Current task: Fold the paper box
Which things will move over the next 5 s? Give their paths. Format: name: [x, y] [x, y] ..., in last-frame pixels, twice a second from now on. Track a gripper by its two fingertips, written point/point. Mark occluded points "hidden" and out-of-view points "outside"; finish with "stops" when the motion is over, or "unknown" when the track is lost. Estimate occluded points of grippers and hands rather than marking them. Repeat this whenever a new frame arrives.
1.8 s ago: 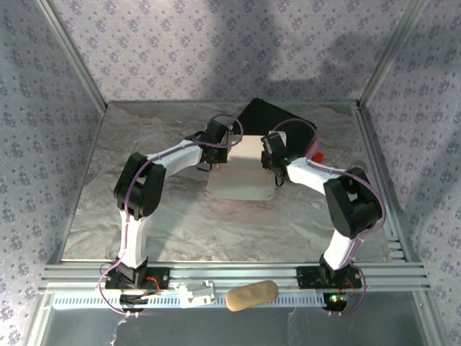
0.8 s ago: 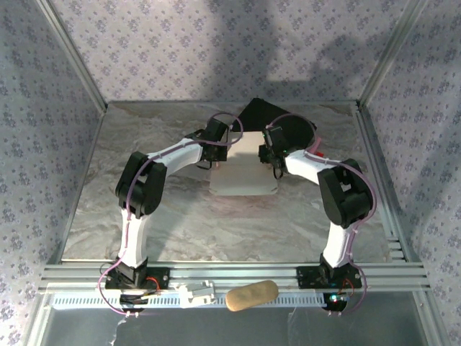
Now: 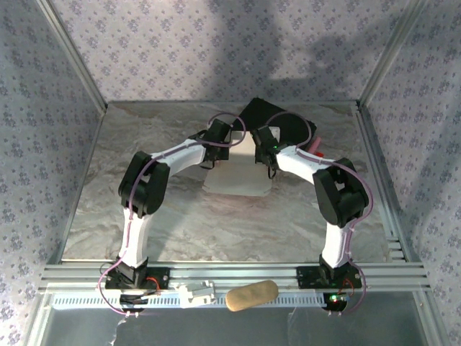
pink paper box: [241, 162] [244, 162] [245, 162] [242, 164] [237, 173] [233, 182] [230, 187] [231, 187] [231, 187] [228, 187] [223, 188]
robot's left gripper: [218, 152]/[218, 152] [212, 153]/[223, 154] [215, 148]/[227, 149] [189, 137]/[201, 133] [171, 157]/[186, 153] [176, 182]/[191, 179] [179, 183]/[198, 180] [193, 176]/[209, 175] [197, 173]/[204, 173] [206, 159]/[206, 159] [219, 161]/[219, 161]
robot's right gripper: [269, 154]/[270, 154] [274, 156]/[274, 156] [275, 156]/[275, 156] [274, 172]/[275, 173] [248, 200]/[249, 200] [236, 210]/[237, 215] [242, 188]/[247, 209] [258, 158]/[273, 172] [257, 165]/[274, 171] [259, 169]/[275, 173] [264, 175]/[281, 176]

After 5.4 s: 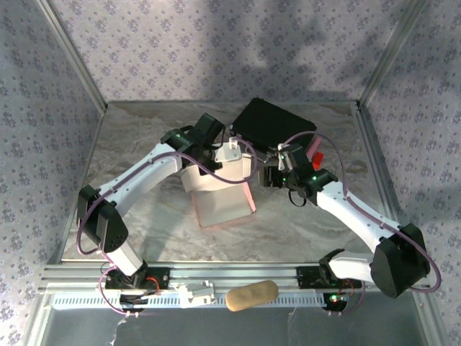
pink paper box: [220, 189] [220, 188] [220, 187] [220, 187] [220, 187] [219, 184] [216, 178] [212, 166] [215, 171] [214, 177] [218, 182]
robot's left gripper: [217, 159]/[218, 164] [194, 149]/[204, 160] [176, 175]/[188, 180] [185, 177]/[191, 179] [187, 176]/[189, 176] [189, 171]/[189, 171] [188, 163]/[188, 163] [185, 152]/[185, 152] [188, 158]/[188, 158] [188, 166]/[188, 166] [190, 171]/[191, 171]
robot's right gripper: [263, 175]/[280, 174] [262, 171]/[280, 167] [248, 165]/[264, 158] [243, 162]/[252, 156] [243, 164]/[248, 160] [244, 167]/[245, 166] [241, 161]/[241, 161] [235, 146]/[236, 147] [237, 152]/[237, 152] [237, 158]/[238, 158] [241, 163]/[241, 163]

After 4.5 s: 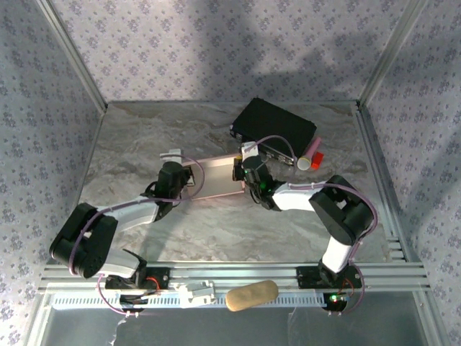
pink paper box: [214, 177] [218, 182] [222, 186] [227, 189] [231, 190] [231, 191] [231, 190] [231, 190] [231, 189] [233, 188] [236, 186]
robot's left gripper: [188, 166]/[188, 166] [190, 171]/[190, 171] [195, 175]/[195, 175] [201, 176]/[201, 176] [204, 176]/[204, 176] [205, 176]/[205, 176] [206, 175]/[206, 175] [205, 175]/[205, 175] [205, 177]/[205, 177] [201, 191]/[211, 191] [190, 200]/[207, 199]
robot's right gripper: [237, 158]/[237, 158] [241, 163]/[241, 163] [244, 168]/[247, 167] [244, 180]/[255, 178] [255, 175]/[269, 173] [263, 153]/[272, 160] [254, 170]/[263, 178] [253, 173]/[261, 179] [253, 174]/[259, 180] [256, 184]/[263, 188] [261, 188]/[267, 191]

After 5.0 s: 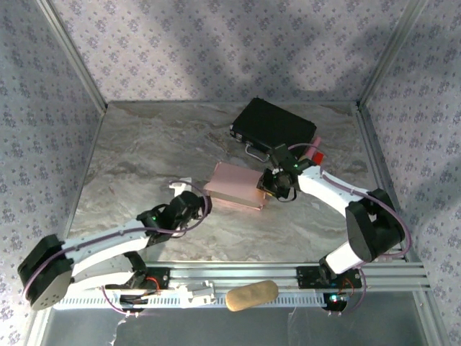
pink paper box: [236, 186] [238, 186] [238, 186] [239, 186] [239, 187] [241, 188] [242, 189] stops
robot's left gripper: [191, 200]/[207, 199] [184, 177]/[201, 174] [186, 175]/[202, 172] [187, 163]/[202, 160] [202, 170]/[214, 169] [205, 182]/[212, 181] [206, 185]/[214, 185] [207, 188]/[214, 188] [206, 184]/[216, 183] [210, 189]/[219, 188] [217, 187]/[220, 187]
robot's right gripper: [260, 188]/[267, 191] [266, 186]/[274, 190] [270, 189]/[278, 192] [271, 189]/[279, 192] [271, 189]/[279, 192] [271, 191]/[279, 194] [274, 190]/[282, 193] [270, 197]/[277, 198] stops

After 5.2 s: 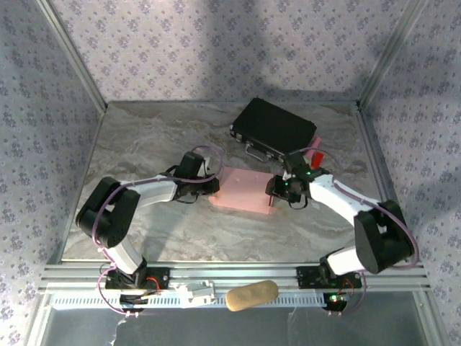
pink paper box: [243, 190] [239, 186] [237, 184] [235, 179] [236, 179] [239, 183] [242, 187] [240, 189] [237, 192] [234, 194] [231, 194]
robot's left gripper: [217, 187]/[218, 187] [212, 186]/[212, 186] [211, 186]/[211, 186] [192, 184]/[202, 173] [197, 165]/[212, 166] [218, 189]/[226, 207] [224, 184]/[228, 197] [227, 188]/[229, 198] [225, 191]/[228, 199] [220, 194]/[223, 201] [217, 193]/[220, 203]
robot's right gripper: [269, 192]/[280, 195] [261, 186]/[272, 193] [251, 185]/[260, 192] [249, 180]/[253, 187] [252, 177]/[254, 186] [255, 182]/[258, 191] [257, 184]/[261, 193] [258, 183]/[264, 196] [268, 170]/[274, 185] [287, 157]/[295, 165] [263, 174]/[273, 169]

